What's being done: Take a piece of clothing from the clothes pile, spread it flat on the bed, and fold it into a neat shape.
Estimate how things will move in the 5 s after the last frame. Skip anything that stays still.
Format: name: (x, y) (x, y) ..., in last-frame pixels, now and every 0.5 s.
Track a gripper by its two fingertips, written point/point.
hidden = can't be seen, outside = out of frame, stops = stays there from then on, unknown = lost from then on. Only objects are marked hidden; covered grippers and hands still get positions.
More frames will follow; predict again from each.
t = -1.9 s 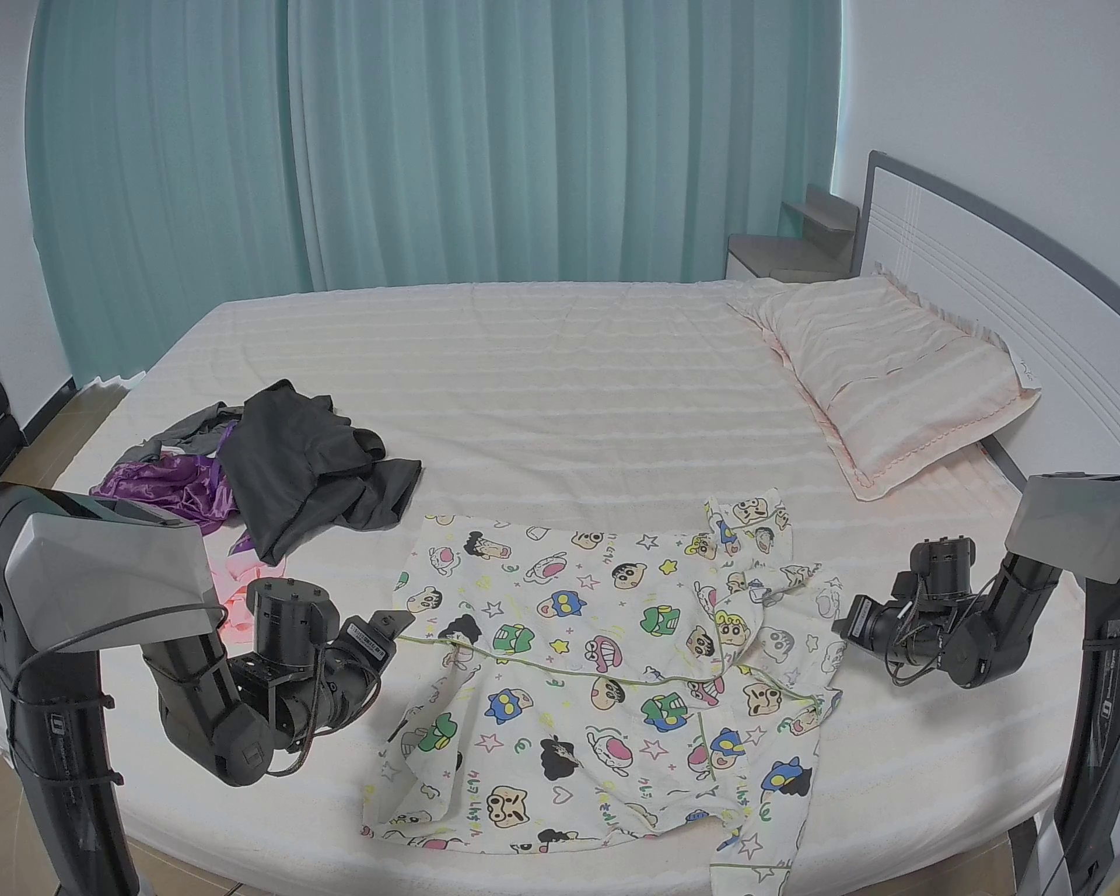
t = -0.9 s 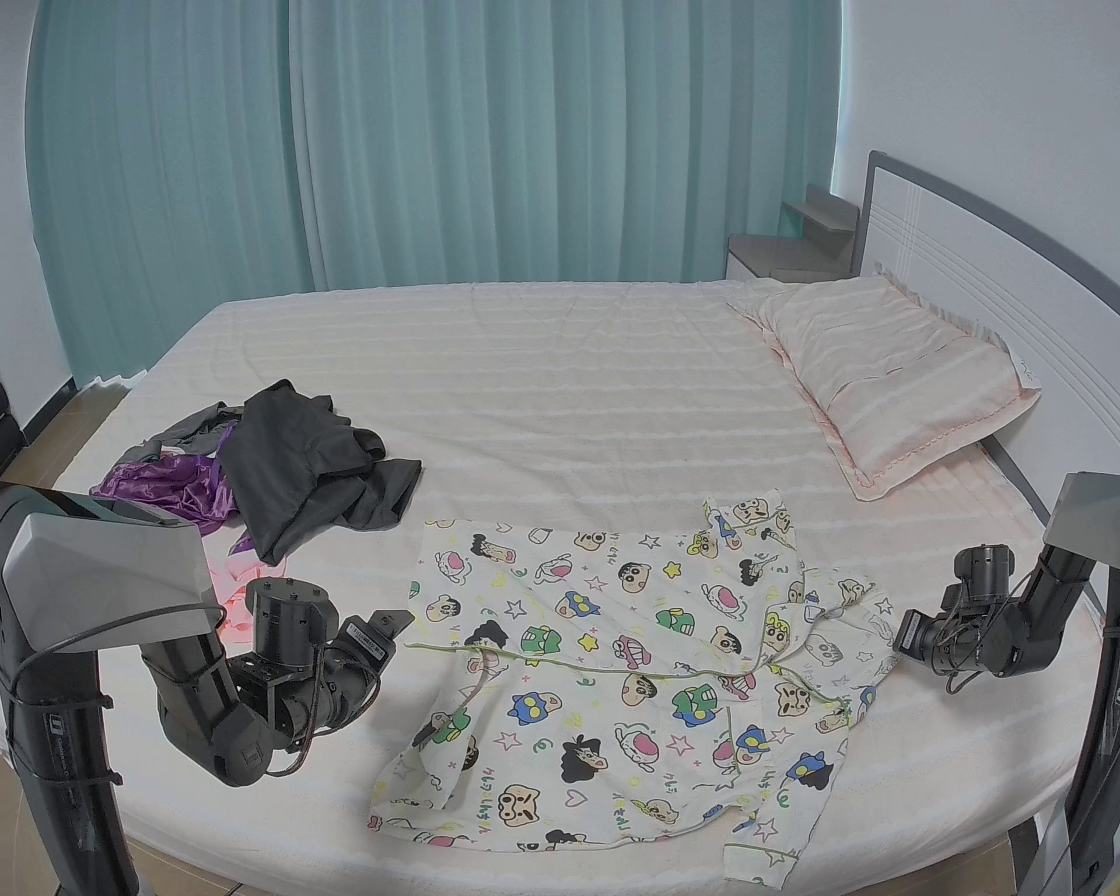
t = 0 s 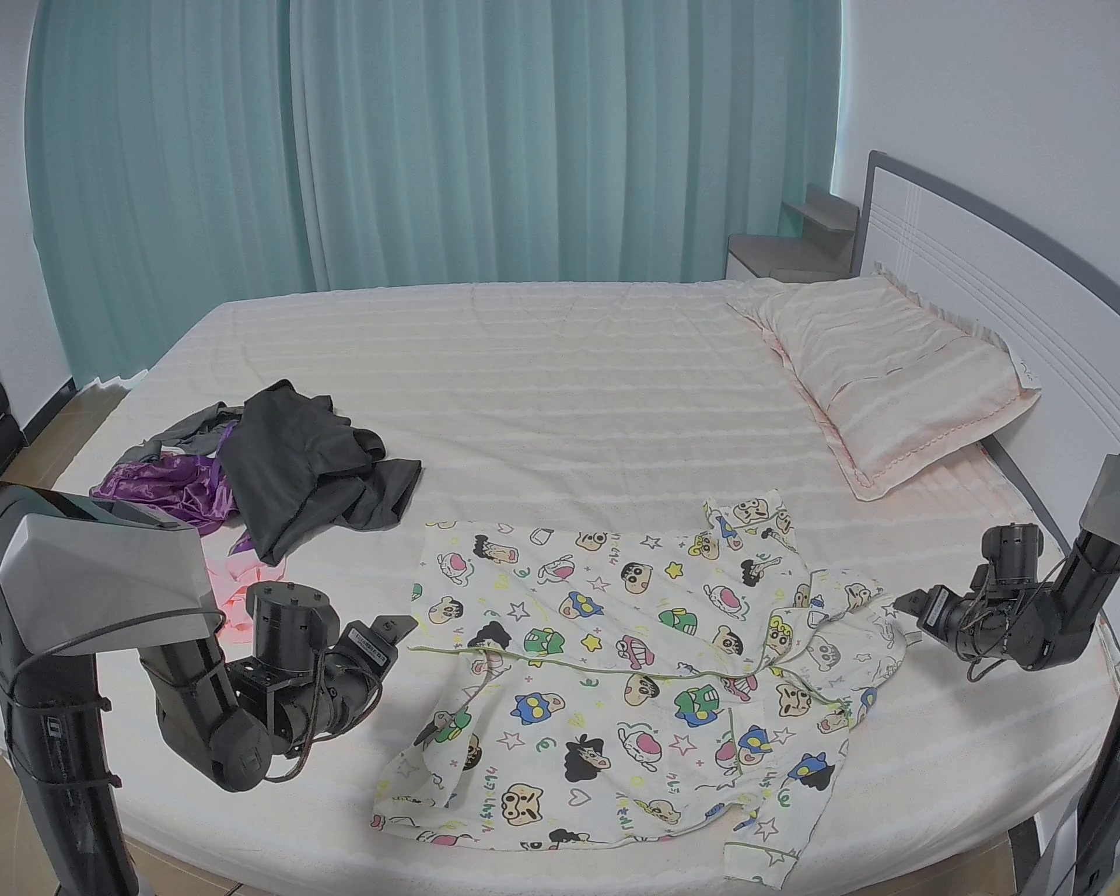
white cartoon-print pajama shirt: (644, 681) (642, 672) (641, 642) (672, 642) (714, 646) stops
robot's left gripper: (371, 686)/(412, 624) (382, 696)/(422, 631) (390, 703)/(431, 638) (389, 701)/(430, 635) (425, 672)/(468, 607) (476, 681)/(544, 645) (504, 673)/(577, 647) (531, 671)/(550, 666) (511, 651)/(514, 650) (504, 666)/(508, 665) (524, 659)/(528, 657)
robot's right gripper: (896, 606)/(945, 639) (850, 617)/(896, 669) (819, 648)/(864, 698) (811, 658)/(857, 706) (801, 661)/(846, 706) (799, 668)/(845, 711) stops

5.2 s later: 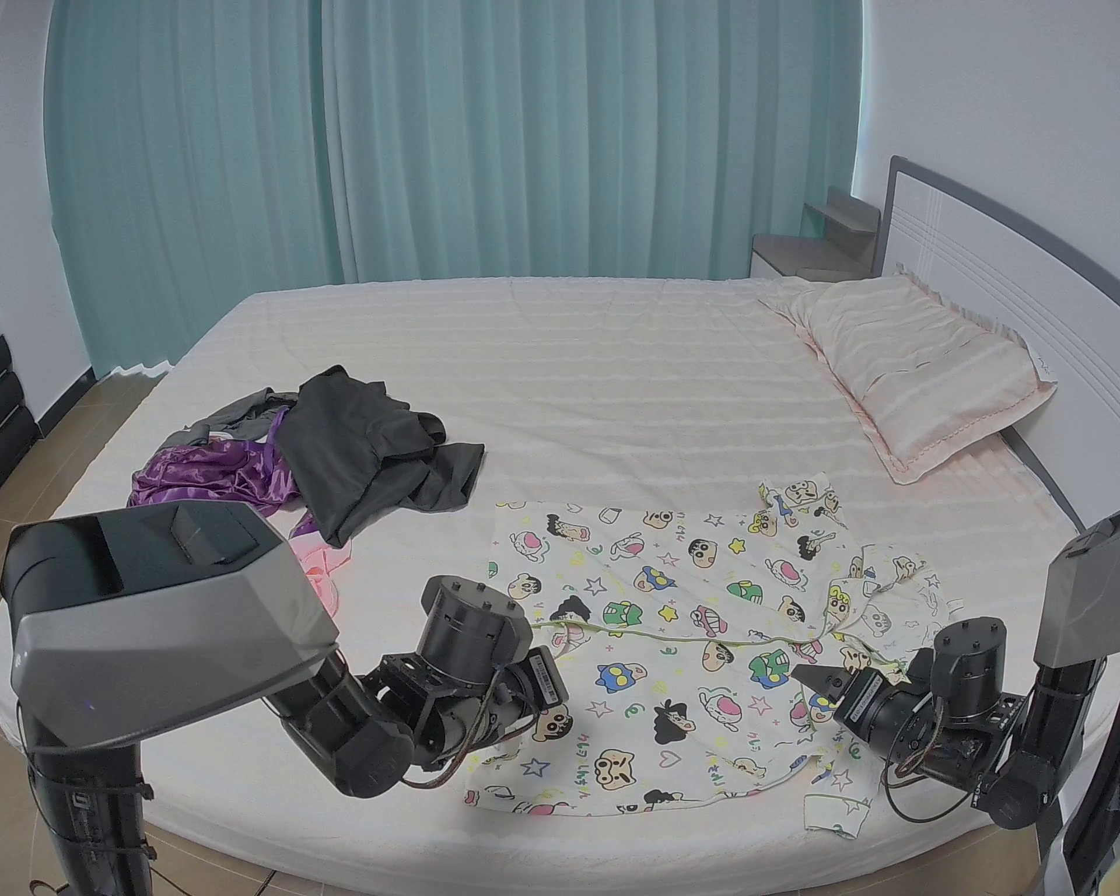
robot's left gripper: (536, 675)/(544, 672) (499, 701)/(584, 675) (503, 718)/(587, 700) (541, 709)/(544, 709) (589, 716)/(593, 716) (566, 736)/(655, 731) (548, 682)/(632, 666) (505, 651)/(585, 635) (488, 645)/(569, 646) stops

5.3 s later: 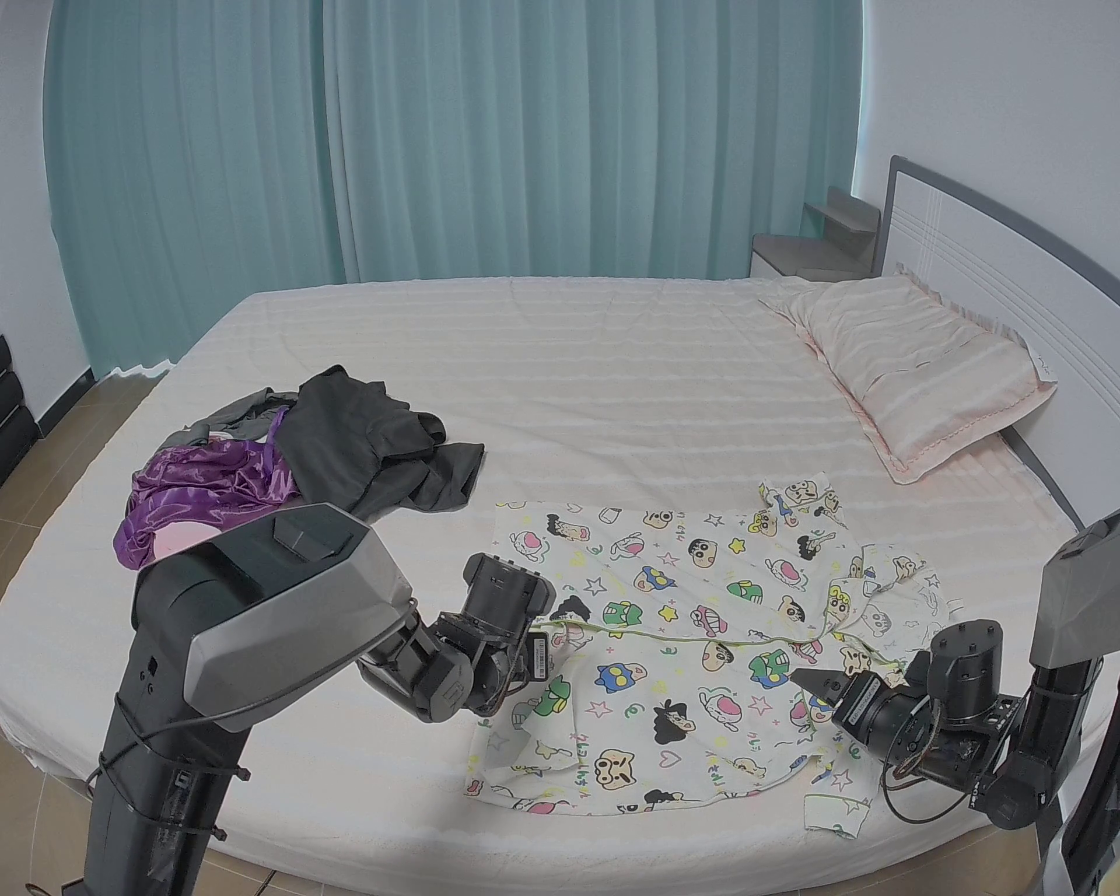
robot's left gripper: (505, 644)/(510, 644) (511, 637)/(514, 637) (500, 626)/(580, 621) (501, 637)/(581, 636) (485, 634)/(564, 638) (482, 635)/(563, 635) (480, 645)/(560, 651) (447, 636)/(526, 640) (403, 634)/(479, 635) (409, 624)/(487, 615) (455, 653)/(532, 639)

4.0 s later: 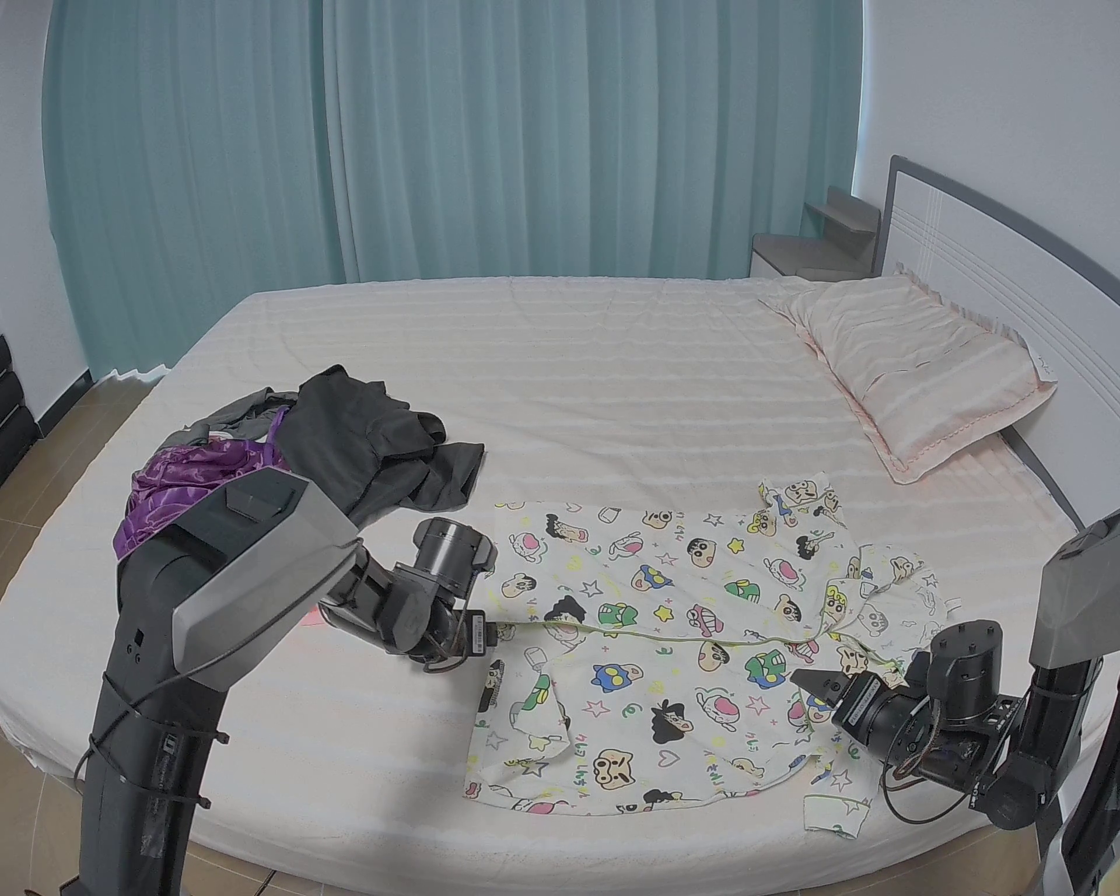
robot's left gripper: (403, 634)/(479, 635) (409, 624)/(487, 615) (455, 653)/(532, 639) (481, 662)/(555, 644) (501, 667)/(504, 666) (482, 665)/(486, 665) (485, 663)/(489, 662) (482, 642)/(491, 639) (502, 656)/(584, 639) (520, 695)/(603, 684) (581, 674)/(652, 649)

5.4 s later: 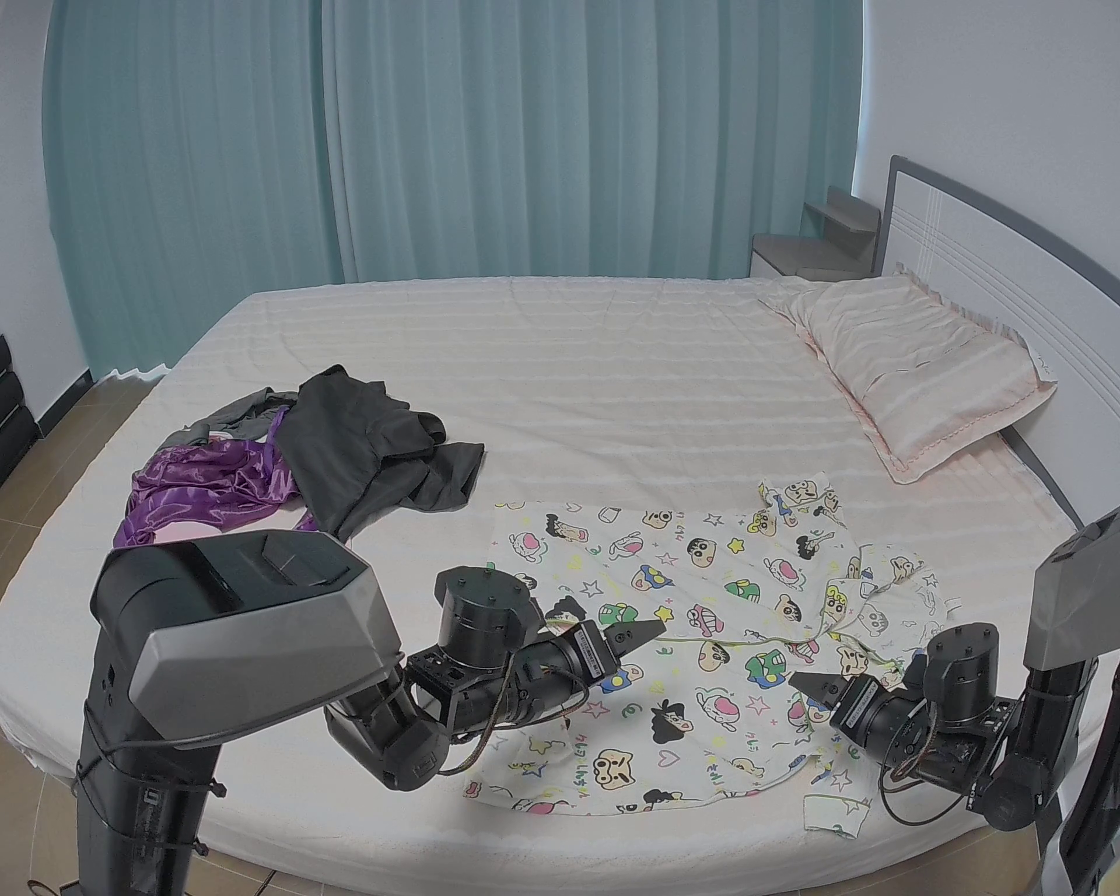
robot's left gripper: (597, 664)/(659, 626) (543, 699)/(603, 651) (513, 719)/(580, 675) (510, 721)/(586, 696) (514, 734)/(590, 711) (533, 703)/(553, 696) (525, 665)/(528, 664) (500, 603)/(504, 602) (474, 607)/(480, 605) (470, 643)/(527, 617) (482, 648)/(540, 622)

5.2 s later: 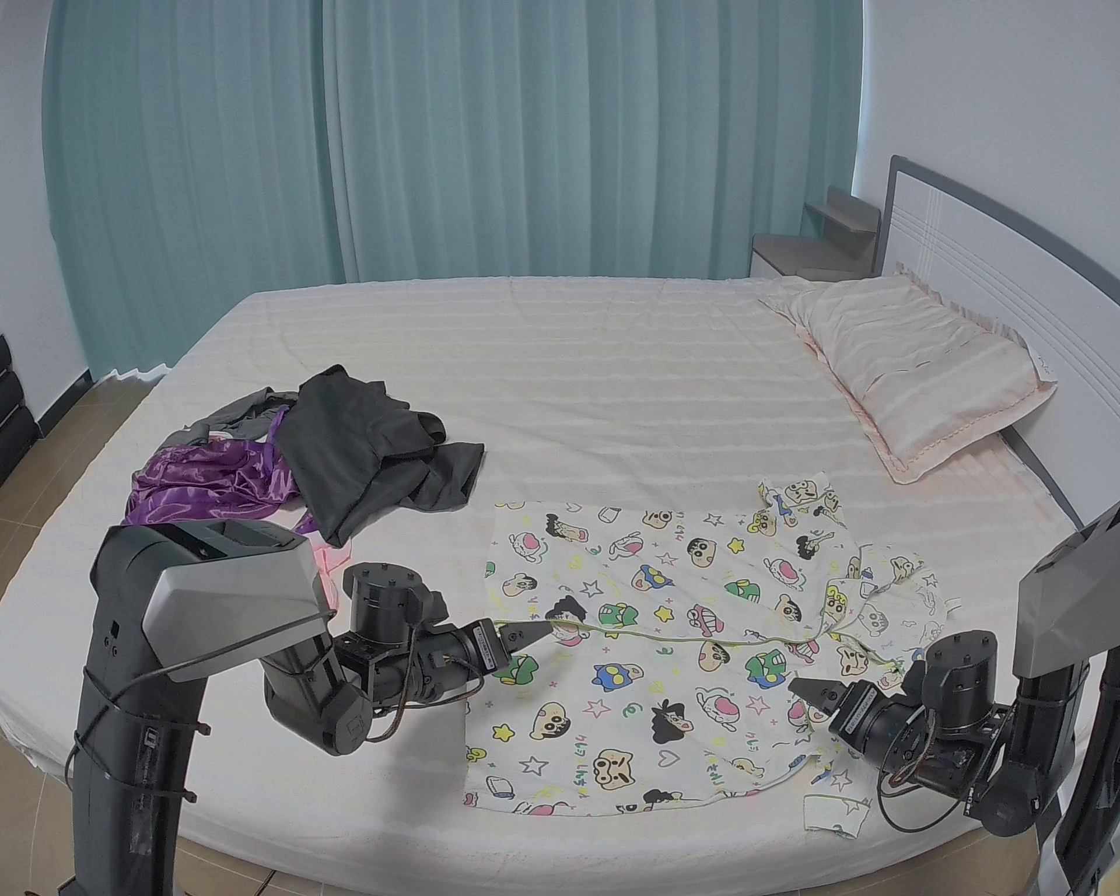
white cartoon-print pajama shirt: (703, 651) (703, 651) (703, 651) (703, 648) (703, 648) (703, 648) (699, 625) (696, 607) (695, 600) stops
robot's left gripper: (490, 651)/(548, 626) (504, 632)/(506, 631) (494, 616)/(497, 615) (477, 593)/(479, 592) (473, 612)/(478, 610) (412, 607)/(467, 569) (426, 734)/(481, 676) (442, 746)/(509, 701) (453, 719)/(529, 700) (478, 716)/(528, 706) (470, 712)/(474, 710)
robot's right gripper: (795, 684)/(842, 726) (795, 685)/(841, 726) (795, 684)/(842, 726) (795, 684)/(842, 726) (795, 684)/(842, 726) (797, 683)/(844, 725) (824, 672)/(874, 711) (834, 674)/(885, 712) (832, 676)/(883, 713) (832, 680)/(884, 716) (833, 716)/(891, 742)

